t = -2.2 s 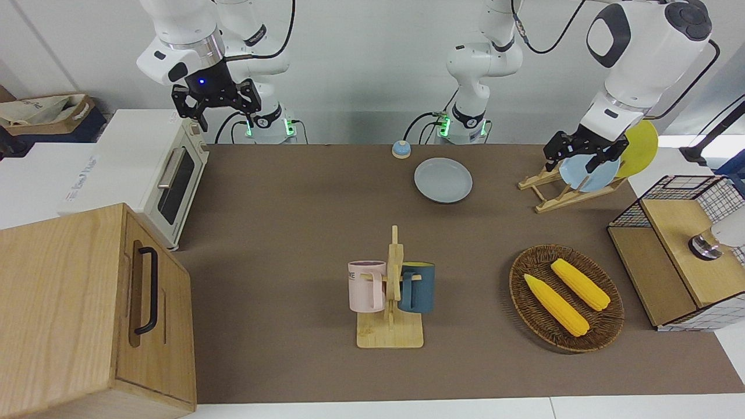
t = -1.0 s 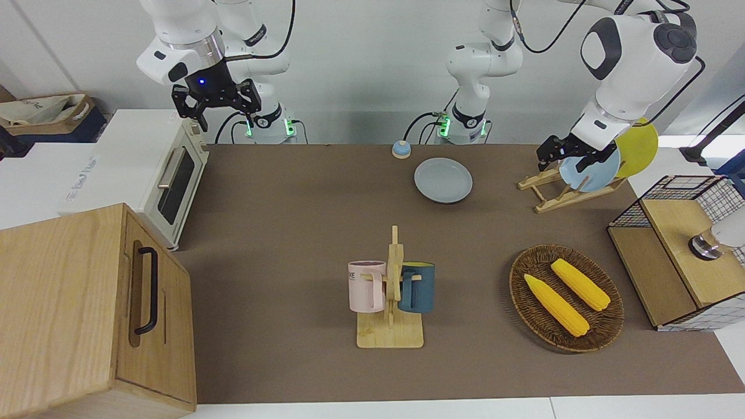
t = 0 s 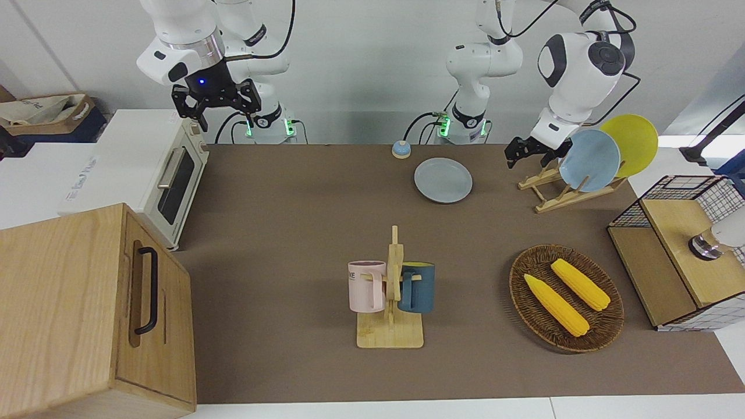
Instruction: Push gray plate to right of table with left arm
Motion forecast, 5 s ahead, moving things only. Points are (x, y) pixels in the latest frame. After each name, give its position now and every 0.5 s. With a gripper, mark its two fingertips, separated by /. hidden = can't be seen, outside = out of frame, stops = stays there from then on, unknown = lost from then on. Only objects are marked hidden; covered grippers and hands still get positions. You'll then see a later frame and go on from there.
robot's left gripper: (510, 166)/(540, 164) (490, 167)/(519, 165) (479, 167)/(507, 165) (471, 170)/(499, 167) (464, 173)/(491, 171) (462, 176)/(488, 174) (458, 181)/(484, 180) (457, 185)/(481, 184) (465, 187)/(470, 187) (465, 187)/(467, 187) (458, 186)/(460, 186)

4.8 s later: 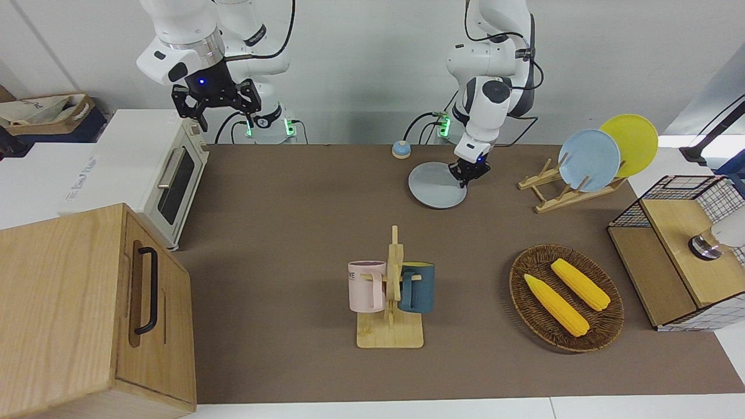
gray plate: (438, 185) (425, 186) (405, 186) (383, 185) (363, 183) (344, 183) (325, 184) (320, 184) (316, 185) stops
robot's left gripper: (463, 186)/(464, 186) (450, 185)/(452, 185) (430, 184)/(432, 184) (406, 182)/(407, 182) (387, 178)/(388, 177) (369, 178)/(370, 178) (349, 178)/(350, 178) (341, 180)/(342, 180) (338, 182)/(345, 180) (333, 187)/(358, 178) (345, 187)/(372, 177)

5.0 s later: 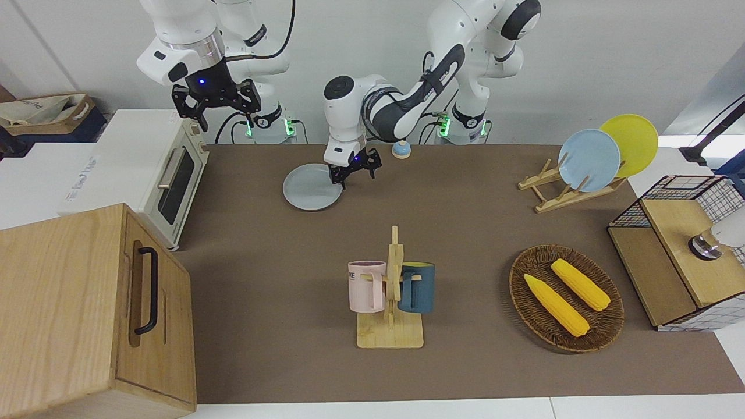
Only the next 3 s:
robot's left gripper: (345, 187)/(372, 177) (375, 173)/(405, 163) (440, 162)/(476, 153) (514, 161)/(550, 151) (559, 137)/(597, 136) (553, 153)/(590, 151) (562, 161)/(598, 158)

